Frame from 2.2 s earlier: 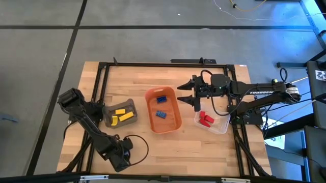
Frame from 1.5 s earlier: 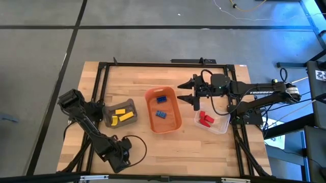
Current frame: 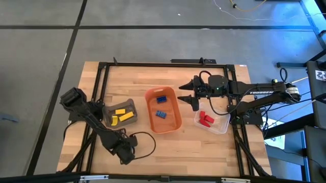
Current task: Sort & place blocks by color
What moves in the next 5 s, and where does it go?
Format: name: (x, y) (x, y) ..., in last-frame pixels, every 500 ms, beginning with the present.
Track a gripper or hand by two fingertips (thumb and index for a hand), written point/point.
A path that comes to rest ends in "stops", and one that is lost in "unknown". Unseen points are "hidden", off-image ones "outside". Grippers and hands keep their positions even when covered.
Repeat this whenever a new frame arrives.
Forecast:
blue toy brick: hidden hidden hidden hidden hidden (137, 115) (144, 107) (152, 98) (157, 95) (159, 99) (160, 102)
robot's left gripper: (128, 147)/(128, 147) (125, 146)/(125, 149) (129, 145)/(127, 152) (130, 143)/(128, 150) (129, 145)/(128, 149) (136, 117)/(136, 120) (153, 85)/(153, 87) (155, 89)/(156, 91) (161, 96)/(161, 98) (162, 104)/(163, 106) (161, 100)/(163, 105)

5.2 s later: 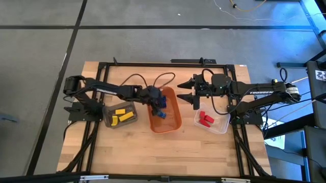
robot's left gripper: (161, 100)/(163, 106) (152, 84)/(154, 90) (143, 82)/(143, 90) (140, 83)/(139, 91) (131, 92)/(131, 92) (122, 94)/(122, 94) (128, 99)/(128, 99) stops
robot's right gripper: (177, 95)/(178, 86) (177, 95)/(178, 86) (177, 96)/(178, 86) (177, 96)/(178, 87) (177, 96)/(178, 87) (177, 96)/(178, 86) (177, 96)/(178, 87) (184, 93)/(185, 88) (202, 94)/(202, 94) (209, 94)/(209, 94) (204, 96)/(204, 96)

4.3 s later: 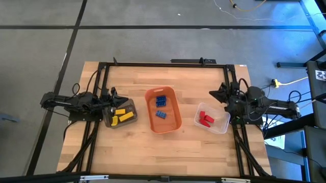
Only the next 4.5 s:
human hand: outside outside outside outside outside outside (11, 45)/(9, 50) (38, 61)/(34, 66) (51, 47)/(47, 51) (57, 24)/(53, 28)
robot's right gripper: (209, 92)/(209, 92) (205, 95)/(205, 95) (203, 99)/(203, 99) stops

